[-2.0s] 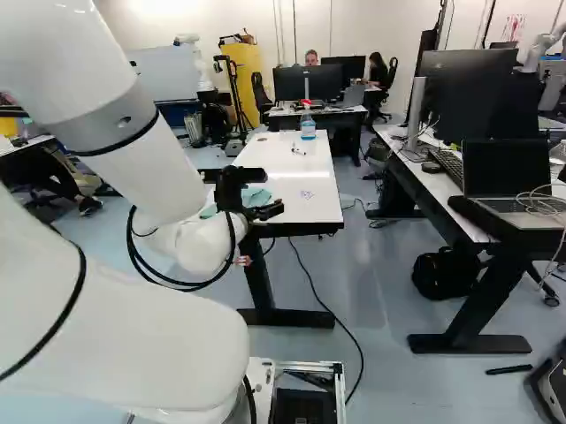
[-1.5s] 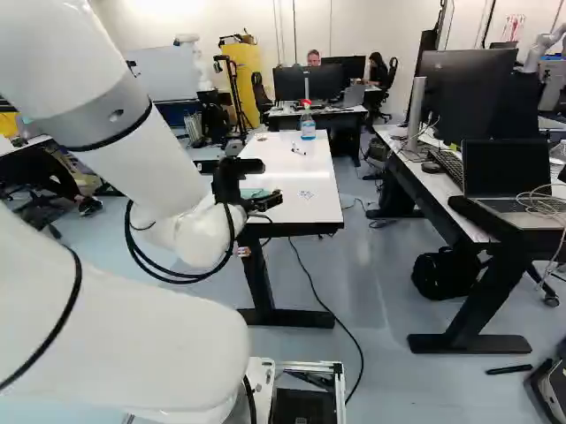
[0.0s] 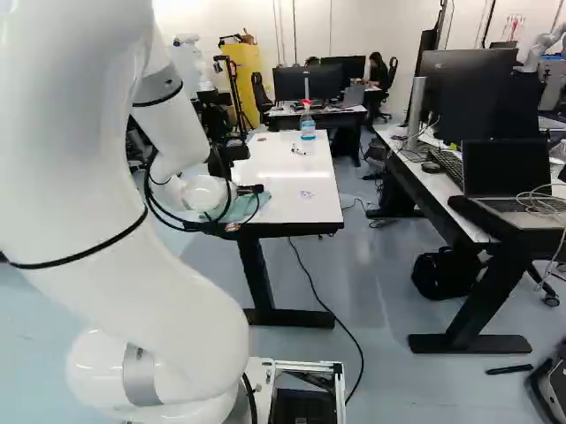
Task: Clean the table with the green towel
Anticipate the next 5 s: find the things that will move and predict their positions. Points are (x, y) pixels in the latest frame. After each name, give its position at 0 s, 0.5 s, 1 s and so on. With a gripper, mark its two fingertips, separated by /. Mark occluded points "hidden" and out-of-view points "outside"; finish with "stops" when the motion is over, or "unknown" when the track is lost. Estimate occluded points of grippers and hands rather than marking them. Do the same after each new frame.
green towel: (237, 202) (237, 202) (237, 202) (237, 202) (235, 201) (236, 201) (243, 195) (257, 183) (272, 176) (284, 171) (294, 170)
robot's right gripper: (226, 194)/(260, 191) (224, 199)/(257, 196) (224, 204)/(258, 201) (224, 203)/(258, 199) (234, 202)/(249, 201) (239, 200)/(244, 199) (245, 191)/(250, 190) (257, 181)/(262, 181) (270, 173)/(275, 173) (284, 169)/(288, 169) (294, 168)/(299, 168)

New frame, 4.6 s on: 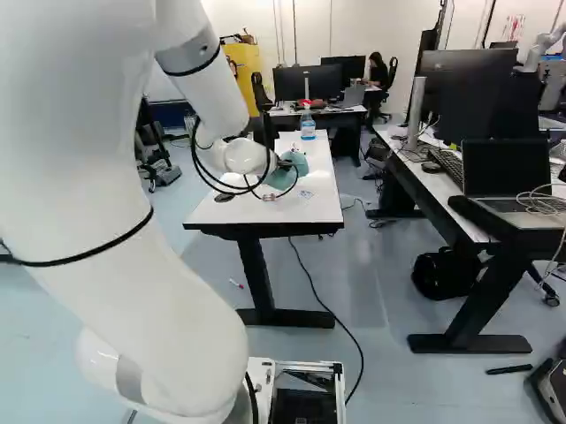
green towel: (287, 170) (294, 172) (296, 180) (295, 183) (294, 186) (294, 189) (296, 189) (298, 188) (299, 190) (298, 193) (297, 195)
robot's right gripper: (286, 168)/(290, 168) (296, 169)/(301, 170) (297, 178)/(301, 178) (297, 180)/(301, 180) (296, 185)/(301, 186) (296, 191)/(300, 191) (296, 191)/(300, 191) (297, 190)/(301, 190) (306, 190)/(311, 190) (308, 196)/(312, 196) (297, 197)/(302, 197)

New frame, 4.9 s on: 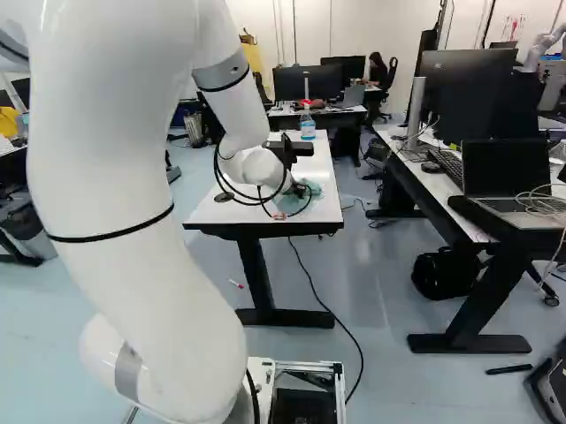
green towel: (298, 196) (294, 191) (305, 187) (309, 193) (304, 192) (298, 192) (287, 192) (275, 196) (276, 194) (278, 185) (279, 172)
robot's right gripper: (299, 197)/(304, 198) (296, 192)/(301, 192) (307, 190)/(312, 191) (312, 195)/(316, 196) (304, 195)/(308, 195) (302, 191)/(307, 191) (290, 190)/(295, 190) (276, 195)/(280, 195) (274, 196)/(279, 196) (282, 182)/(286, 182) (284, 169)/(288, 169)

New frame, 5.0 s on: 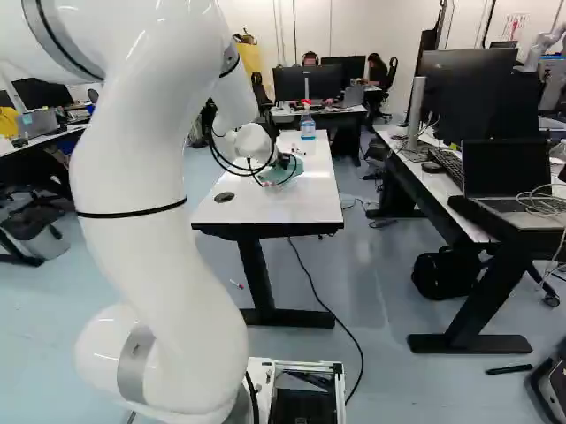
green towel: (279, 170) (278, 169) (278, 171) (278, 175) (278, 178) (278, 179) (278, 179) (278, 177) (272, 175) (263, 175) (256, 180)
robot's right gripper: (284, 168)/(288, 168) (281, 168)/(285, 168) (281, 169)/(285, 169) (281, 174)/(285, 174) (281, 177)/(285, 177) (281, 179)/(285, 179) (281, 179)/(285, 179) (282, 177)/(286, 177) (276, 173)/(279, 173) (265, 174)/(269, 174) (260, 179)/(264, 179)

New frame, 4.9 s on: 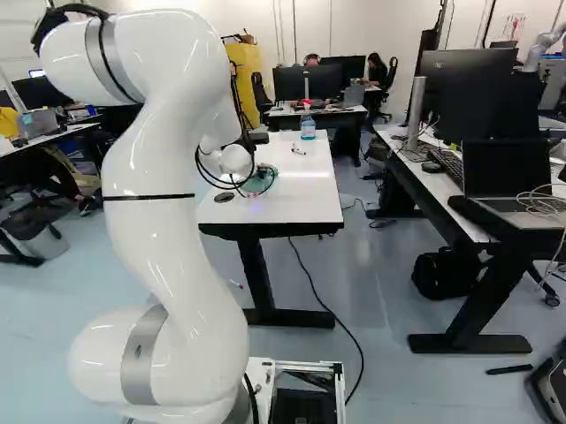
green towel: (256, 178) (256, 184) (265, 187) (276, 186) (282, 181) (283, 177) (275, 174) (264, 175) (258, 178) (257, 184) (265, 186)
robot's right gripper: (261, 178)/(265, 177) (261, 183)/(265, 182) (270, 186)/(274, 186) (281, 186)/(285, 186) (286, 181)/(290, 181) (285, 176)/(289, 176) (278, 173)/(281, 173) (267, 174)/(271, 173) (261, 178)/(265, 178) (261, 183)/(265, 183) (270, 186)/(274, 186)

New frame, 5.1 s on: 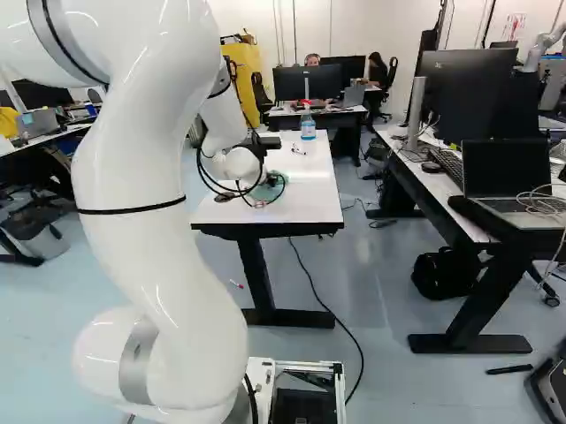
green towel: (267, 186) (277, 185) (277, 186) (270, 191) (266, 195) (268, 185) (272, 172) (274, 167) (273, 171) (274, 176) (274, 178)
robot's right gripper: (272, 186)/(276, 186) (282, 185)/(287, 185) (281, 184)/(285, 184) (276, 191)/(280, 191) (270, 193)/(274, 193) (275, 187)/(279, 187) (278, 169)/(282, 169) (278, 163)/(282, 163) (277, 169)/(280, 169) (277, 175)/(281, 175) (277, 176)/(281, 176)

